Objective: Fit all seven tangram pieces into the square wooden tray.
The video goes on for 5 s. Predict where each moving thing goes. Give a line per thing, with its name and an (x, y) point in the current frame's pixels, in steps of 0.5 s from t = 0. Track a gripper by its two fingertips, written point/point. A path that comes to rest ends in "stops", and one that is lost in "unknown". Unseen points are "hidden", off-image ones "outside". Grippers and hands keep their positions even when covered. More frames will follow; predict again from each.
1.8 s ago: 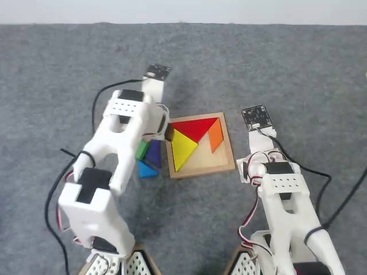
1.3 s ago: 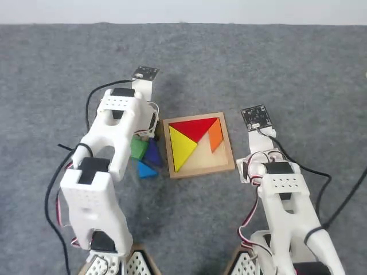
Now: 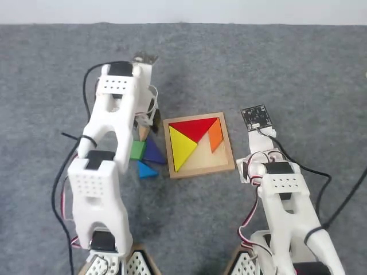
small tan triangle: (143, 131) (142, 126) (149, 121) (194, 135) (203, 143) (203, 147) (202, 148) hidden hidden hidden hidden
left gripper: (136, 129)/(155, 132) (138, 130)/(154, 133) (145, 123)/(156, 125) (190, 133)/(200, 138) (197, 142)/(208, 146) (196, 139)/(210, 143) (191, 139)/(203, 144) (188, 148)/(197, 153) (184, 153)/(192, 157) (184, 152)/(191, 157) (189, 151)/(197, 155)
right gripper: (252, 169)/(260, 167) (252, 169)/(260, 167) (256, 169)/(264, 167) (275, 167)/(283, 167) (283, 168)/(291, 168) stops

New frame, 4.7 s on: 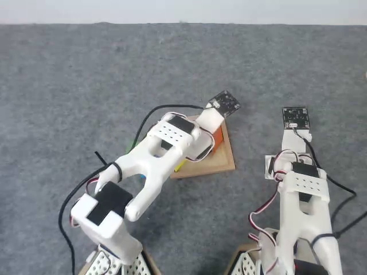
green square: (135, 151) (135, 151) (135, 151) (135, 151) (135, 151) (135, 151) (137, 149) (139, 148) (140, 148) (140, 148) (144, 145)
purple triangle: hidden hidden hidden hidden (152, 156) (152, 157) (154, 157) (156, 158) (158, 159) (159, 161) (160, 162)
left gripper: (190, 154)/(197, 158) (189, 149)/(197, 154) (189, 148)/(197, 152) (158, 143)/(168, 146) (131, 141)/(145, 143) (125, 151)/(140, 156) (124, 149)/(140, 153) (125, 144)/(140, 147) (128, 144)/(143, 148) (132, 148)/(147, 154) (138, 146)/(153, 152)

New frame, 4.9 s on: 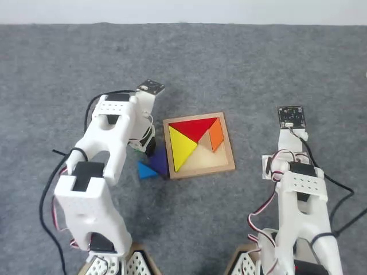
green square: (140, 147) (157, 137) (174, 132) (192, 150) (197, 154) (199, 154) stops
left gripper: (134, 149)/(149, 155) (152, 135)/(166, 141) (169, 127)/(184, 133) (188, 145)/(202, 153) (192, 145)/(207, 153) (185, 142)/(197, 149) (191, 149)/(201, 155) (196, 153)/(204, 158) (181, 152)/(190, 157) (162, 161)/(173, 166) (143, 170)/(156, 176)
right gripper: (278, 167)/(286, 167) (278, 167)/(286, 167) (280, 167)/(288, 167) (290, 167)/(298, 168) (294, 167)/(302, 168) (294, 167)/(302, 168) (292, 167)/(300, 168) (291, 166)/(299, 167) (290, 166)/(298, 167) stops

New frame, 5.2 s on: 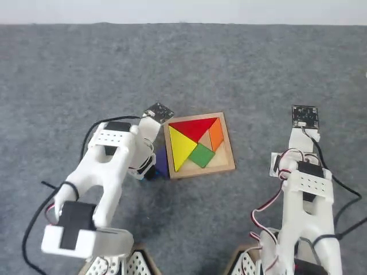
small blue triangle: (146, 171) (146, 171) (145, 158) (145, 155) hidden hidden hidden hidden (128, 159) stops
purple triangle: (160, 162) (160, 162) (160, 150) (161, 147) (160, 143) (159, 137) stops
left gripper: (136, 173)/(149, 179) (136, 174)/(150, 180) (139, 154)/(152, 158) (139, 154)/(151, 159) (136, 154)/(149, 159) (134, 152)/(147, 158) (131, 149)/(144, 154) (128, 146)/(140, 151) (120, 149)/(131, 154) (104, 162)/(115, 167) (112, 168)/(119, 178)

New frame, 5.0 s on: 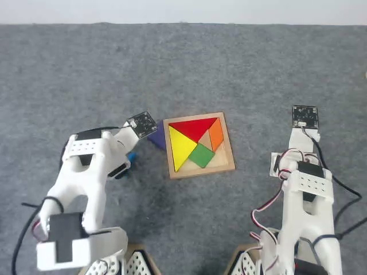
small blue triangle: (127, 159) (128, 153) hidden hidden hidden hidden hidden hidden hidden hidden (197, 164)
left gripper: (112, 168)/(119, 178) (116, 155)/(123, 167) (119, 143)/(126, 152) (183, 160)/(189, 169) (188, 159)/(194, 168) (186, 163)/(193, 172) (186, 166)/(192, 175) (185, 169)/(192, 178) (184, 172)/(190, 181) (181, 174)/(187, 183) (178, 170)/(184, 178)

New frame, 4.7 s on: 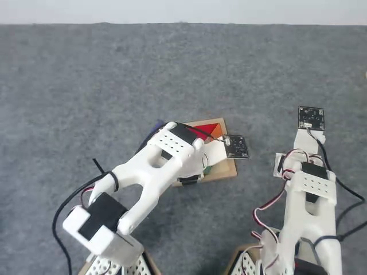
small blue triangle: hidden (197, 164) (192, 168) (189, 172) stops
purple triangle: (158, 135) hidden hidden (158, 137) (158, 137) (158, 137) (157, 137) (153, 144) (148, 158) (145, 167) (138, 177)
left gripper: (179, 175)/(186, 184) (178, 166)/(182, 175) (178, 167)/(183, 175) (166, 145)/(174, 150) (152, 136)/(161, 138) (149, 131)/(160, 134) (150, 127)/(162, 130) (147, 133)/(160, 136) (142, 148)/(156, 151) (140, 159)/(154, 163) (138, 164)/(150, 167)

